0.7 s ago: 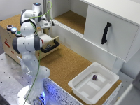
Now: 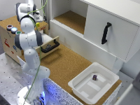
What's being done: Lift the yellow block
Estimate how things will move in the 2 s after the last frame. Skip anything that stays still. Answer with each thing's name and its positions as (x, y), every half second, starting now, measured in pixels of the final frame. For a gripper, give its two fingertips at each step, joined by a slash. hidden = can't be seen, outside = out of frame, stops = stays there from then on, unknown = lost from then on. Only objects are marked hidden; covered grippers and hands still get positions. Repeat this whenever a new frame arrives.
gripper: (36, 24)/(28, 25) (38, 21)/(30, 22) (41, 20)/(34, 22) (42, 20)/(36, 22) (41, 21)/(35, 22)

